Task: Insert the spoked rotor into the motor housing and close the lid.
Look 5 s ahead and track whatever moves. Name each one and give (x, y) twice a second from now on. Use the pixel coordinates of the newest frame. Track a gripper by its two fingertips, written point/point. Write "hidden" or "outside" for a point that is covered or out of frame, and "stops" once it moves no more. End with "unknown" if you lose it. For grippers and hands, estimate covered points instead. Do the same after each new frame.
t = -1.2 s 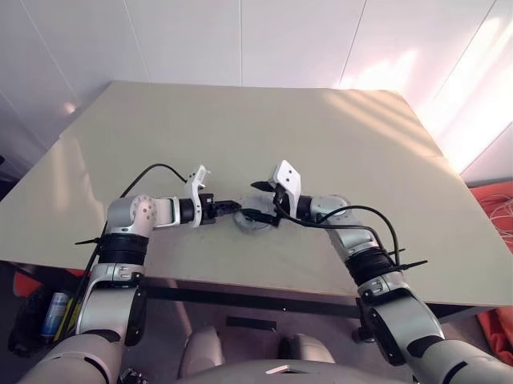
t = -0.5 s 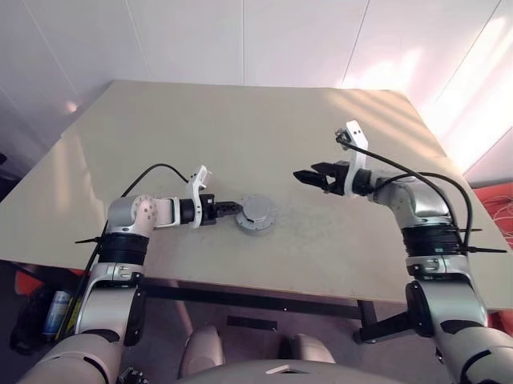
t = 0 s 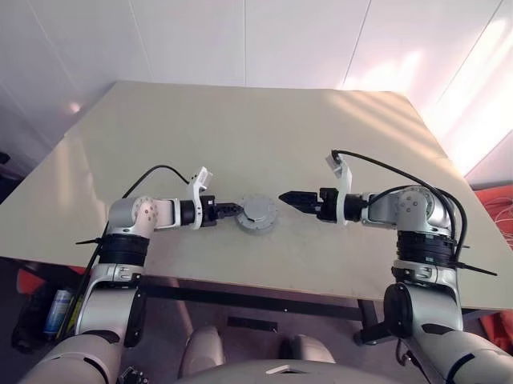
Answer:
round gray motor housing with lid: (256, 214) (256, 214) (254, 209) (251, 205) (250, 204) (248, 192) (254, 163) (254, 138) (245, 129) (235, 149) (228, 154)
left gripper: (244, 208)/(240, 211) (244, 208)/(240, 211) (240, 208)/(236, 211) (236, 208)/(233, 210) (236, 208)/(232, 210) (219, 162)/(216, 166) (207, 155)/(205, 164) (200, 152)/(200, 166) (202, 142)/(214, 166) (214, 140)/(227, 168) (216, 132)/(227, 165)
right gripper: (278, 197)/(289, 202) (273, 203)/(288, 214) (256, 198)/(272, 212) (248, 196)/(262, 209) (248, 194)/(261, 207) (248, 177)/(256, 194) (257, 148)/(261, 169) (261, 122)/(261, 146) (253, 110)/(254, 138) (240, 130)/(247, 156) (232, 136)/(243, 162)

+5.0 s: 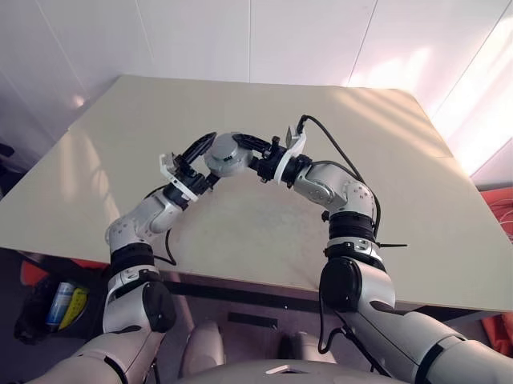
round gray motor housing with lid: (228, 154) (229, 151) (227, 152) (157, 154) (143, 177) (142, 176) (113, 191) (130, 181) (136, 179) stops
left gripper: (216, 132)/(227, 165) (223, 139)/(225, 164) (220, 140)/(223, 165) (153, 144)/(155, 163) (137, 166)/(142, 184) (131, 157)/(139, 186) (72, 176)/(86, 200) (80, 167)/(95, 193) (207, 147)/(228, 157) (229, 164)/(249, 178) (231, 166)/(251, 181)
right gripper: (232, 136)/(243, 162) (232, 133)/(243, 159) (241, 120)/(248, 145) (257, 125)/(263, 147) (261, 128)/(266, 150) (259, 132)/(265, 154) (255, 136)/(264, 157) (258, 142)/(271, 153) (298, 161)/(321, 146) (306, 178)/(325, 159) (305, 176)/(325, 158)

